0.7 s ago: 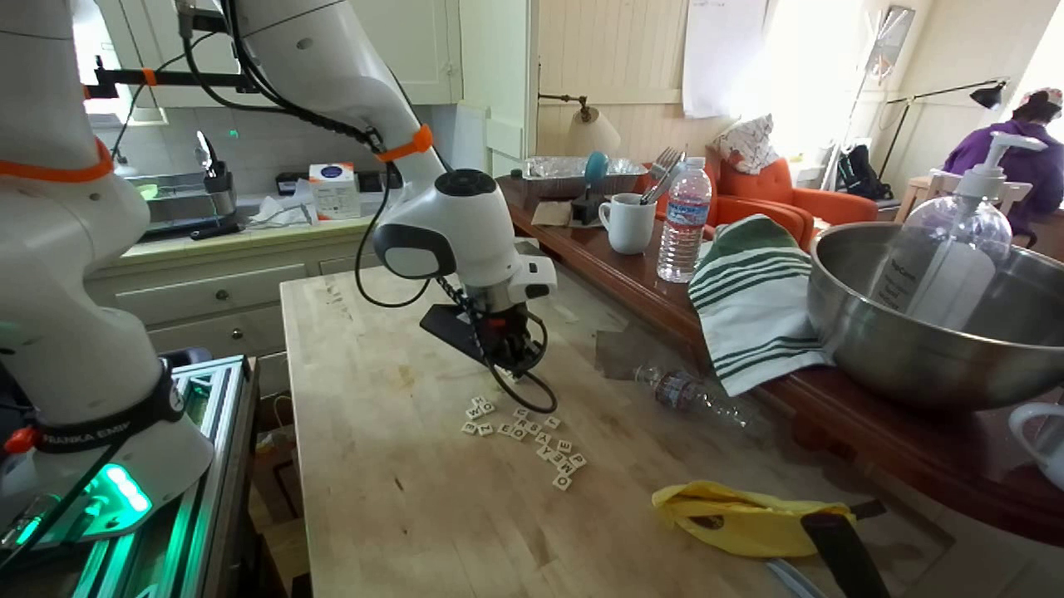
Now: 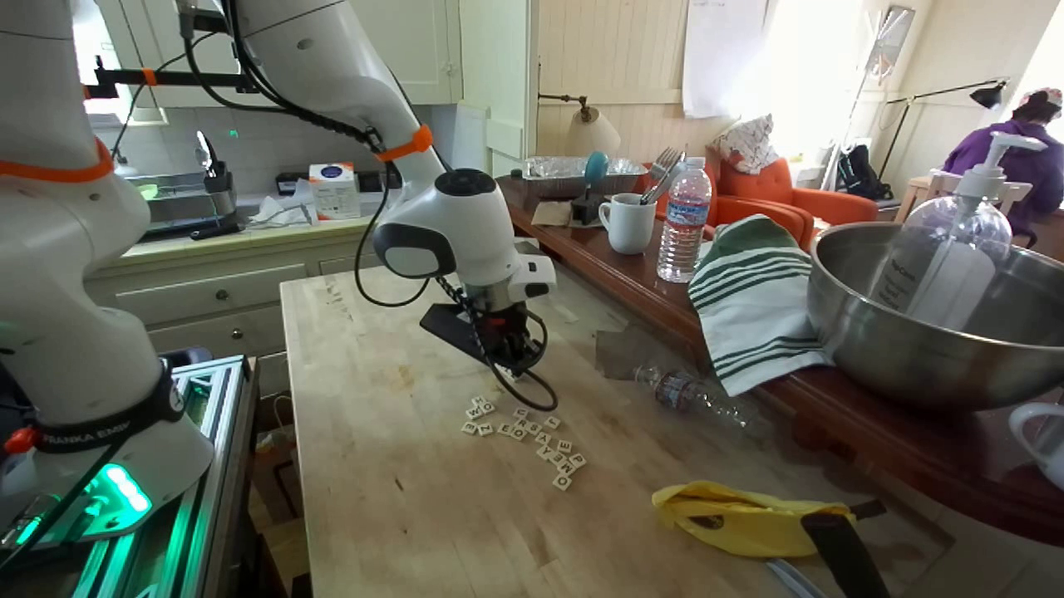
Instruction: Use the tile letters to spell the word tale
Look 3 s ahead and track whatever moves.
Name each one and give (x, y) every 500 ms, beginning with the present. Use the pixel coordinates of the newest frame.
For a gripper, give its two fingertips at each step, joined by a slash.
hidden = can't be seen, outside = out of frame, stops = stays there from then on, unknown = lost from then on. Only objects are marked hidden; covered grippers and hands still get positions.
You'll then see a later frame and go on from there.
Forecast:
gripper: (519, 372)/(519, 372) (519, 371)/(518, 371) (518, 370)/(517, 370) (516, 367)/(516, 367) (516, 361)/(516, 361) (517, 357)/(500, 349) (517, 358)/(481, 340)

